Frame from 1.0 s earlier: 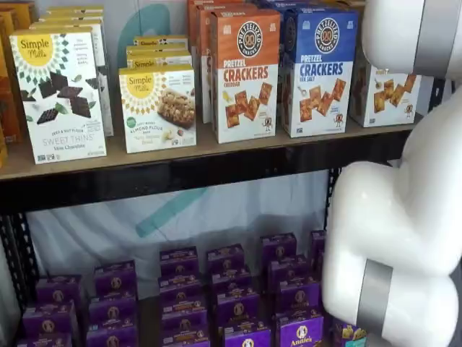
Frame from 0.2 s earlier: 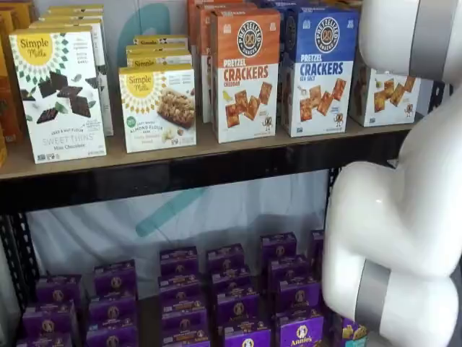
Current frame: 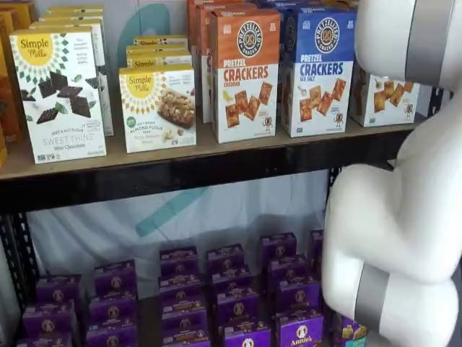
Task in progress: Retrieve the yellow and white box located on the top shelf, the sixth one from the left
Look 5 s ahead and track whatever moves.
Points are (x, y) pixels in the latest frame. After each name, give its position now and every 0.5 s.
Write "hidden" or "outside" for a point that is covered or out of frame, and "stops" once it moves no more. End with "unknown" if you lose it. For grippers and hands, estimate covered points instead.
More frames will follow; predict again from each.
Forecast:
yellow and white pretzel crackers box: (389, 66) (389, 66) (389, 66) (389, 66) (389, 66) (389, 66) (390, 67) (391, 67) (392, 68) (400, 71) (404, 73)

